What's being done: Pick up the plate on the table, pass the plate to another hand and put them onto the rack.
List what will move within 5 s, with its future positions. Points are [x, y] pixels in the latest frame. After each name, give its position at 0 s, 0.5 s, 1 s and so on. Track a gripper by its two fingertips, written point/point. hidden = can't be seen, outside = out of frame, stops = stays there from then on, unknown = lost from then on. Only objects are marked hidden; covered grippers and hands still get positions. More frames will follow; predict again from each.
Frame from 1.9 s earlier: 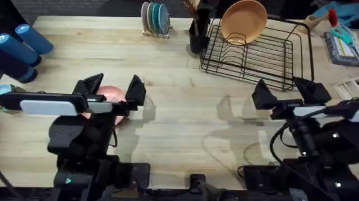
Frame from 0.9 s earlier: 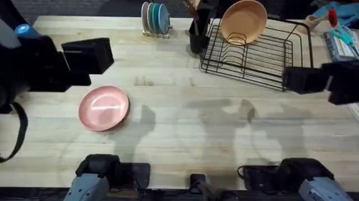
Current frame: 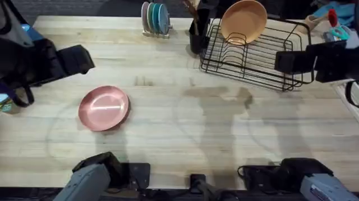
pink plate: [104, 108] [104, 108] [104, 108] [104, 108] [104, 108] [103, 108] [107, 102] [120, 86] [136, 67] [151, 49] [174, 43]
robot's left gripper: [40, 81]/[80, 68] [36, 89]/[71, 71] [55, 121]/[79, 101] [66, 122]/[88, 102] [71, 121]/[91, 102] [74, 122]/[93, 101] [86, 109]/[86, 108] [93, 102]/[93, 102] [108, 76]/[108, 76] [125, 54]/[125, 54] [148, 46]/[148, 46]
robot's right gripper: [280, 53]/[317, 48] [281, 50]/[318, 46] [286, 34]/[327, 28] [286, 35]/[327, 28] [286, 35]/[327, 28] [286, 35]/[327, 28] [286, 35]/[327, 28] [286, 35]/[327, 28] [286, 35]/[327, 28] [287, 33]/[324, 32] [260, 26]/[284, 33]

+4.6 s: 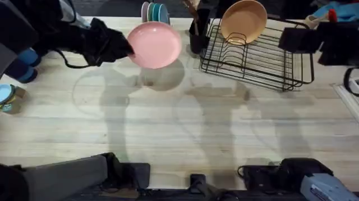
pink plate: [154, 45] [178, 43] [185, 43] [192, 43] [196, 42] [196, 43] [196, 43] [197, 45] [198, 50] [224, 37] [256, 20]
robot's left gripper: [130, 51]/[130, 51] [152, 44]/[152, 44] [166, 40]/[167, 40] [168, 40]/[168, 40] [168, 40]/[168, 40] [168, 40]/[168, 40] [168, 40]/[168, 40] [169, 40]/[169, 40] [160, 49]/[179, 30] [160, 49]/[179, 30] [158, 40]/[177, 21]
robot's right gripper: [286, 32]/[322, 34] [257, 23]/[277, 32] [249, 20]/[259, 36] [244, 23]/[253, 42] [218, 31]/[236, 45] [216, 35]/[238, 44] [223, 39]/[230, 43] [226, 41]/[226, 41] [226, 41]/[226, 41] [233, 33]/[233, 33] outside

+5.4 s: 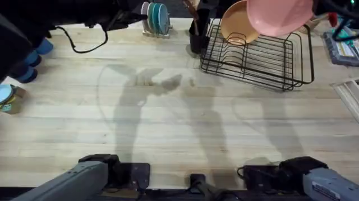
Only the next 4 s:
pink plate: [280, 7] [265, 10] [253, 14] [247, 16] [245, 22] [242, 29] stops
robot's left gripper: [146, 14]/outside [144, 14]/outside [143, 14]/outside [141, 14]/outside [141, 15]/outside [141, 15]/outside [142, 15]/outside [141, 15]/outside [138, 29]/[161, 15]
robot's right gripper: outside outside outside outside [250, 1]/[250, 0] [243, 12]/[243, 12] [237, 26]/outside [251, 10]/outside [253, 24]/[288, 5]

